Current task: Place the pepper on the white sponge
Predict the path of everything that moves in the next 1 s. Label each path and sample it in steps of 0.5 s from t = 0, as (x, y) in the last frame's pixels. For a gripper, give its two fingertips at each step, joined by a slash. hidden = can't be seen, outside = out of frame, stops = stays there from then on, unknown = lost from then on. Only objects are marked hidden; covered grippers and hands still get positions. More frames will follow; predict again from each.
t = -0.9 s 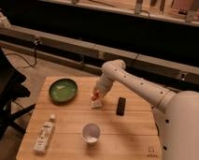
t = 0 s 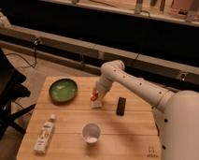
robot's right gripper: (96, 97)/(95, 96) (97, 98)/(94, 95) (99, 102)/(91, 93)

